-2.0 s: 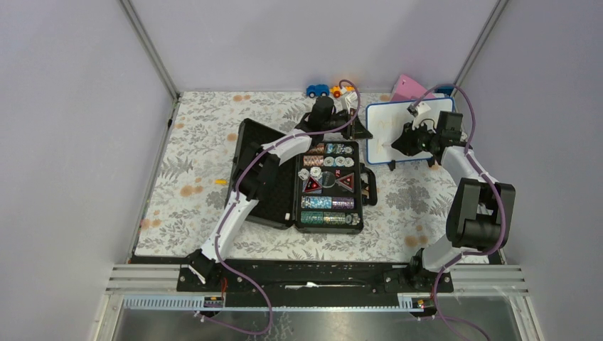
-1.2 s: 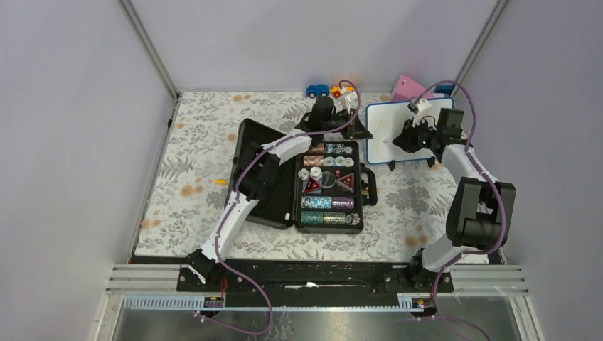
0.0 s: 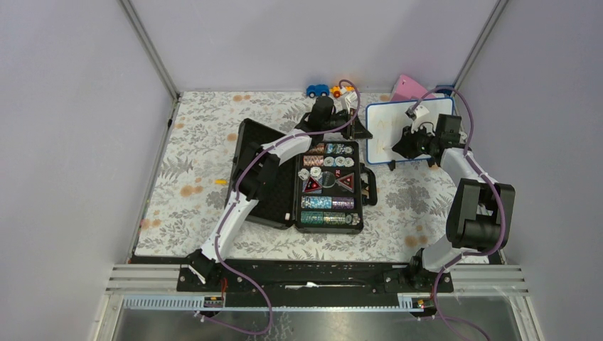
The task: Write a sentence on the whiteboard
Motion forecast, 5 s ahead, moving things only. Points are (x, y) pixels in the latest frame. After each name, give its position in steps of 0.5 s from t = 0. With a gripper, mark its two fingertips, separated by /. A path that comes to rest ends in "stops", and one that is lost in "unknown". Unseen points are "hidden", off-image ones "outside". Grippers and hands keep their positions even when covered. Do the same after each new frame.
marker pen: (394, 149) (394, 146) (395, 145) (396, 143) (397, 141) stops
robot's right gripper: (393, 148)/(395, 147) (394, 145)/(395, 144) (395, 145)/(396, 144) (397, 144)/(398, 144) (396, 144)/(398, 143) (400, 138)/(401, 138) (401, 138)/(402, 138) (401, 138)/(403, 138) (403, 139)/(404, 138) (401, 139)/(402, 139) (400, 143)/(401, 142)

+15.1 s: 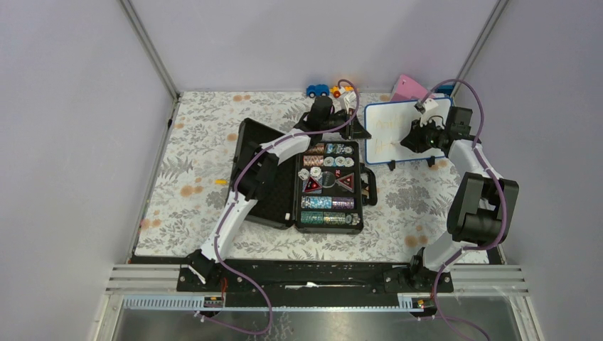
marker pen: (402, 143) (405, 145) (406, 144) (407, 143) (404, 151) (400, 154) (401, 152) (408, 147) (416, 140) stops
robot's right gripper: (402, 142)/(403, 141) (405, 145)/(406, 145) (406, 144)/(408, 143) (406, 142)/(408, 141) (404, 151)/(405, 151) (400, 153)/(401, 153) (398, 152)/(399, 152) (414, 143)/(415, 143) (415, 139)/(416, 138) stops

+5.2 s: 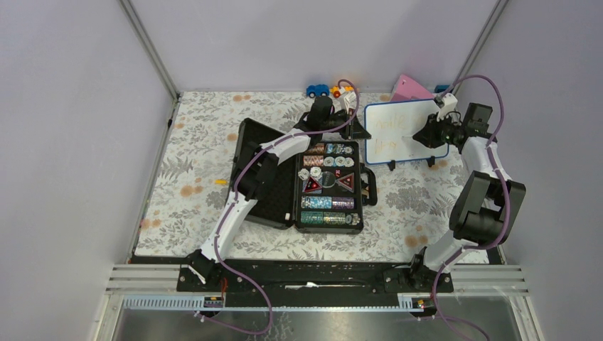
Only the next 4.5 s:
marker pen: (415, 138) (411, 138) (409, 143) (407, 151) (408, 150) (410, 144) stops
robot's right gripper: (414, 136)/(415, 136) (410, 138)/(412, 137) (409, 142)/(410, 142) (406, 151)/(407, 150) (407, 148)/(409, 147) (409, 144)/(410, 143) stops

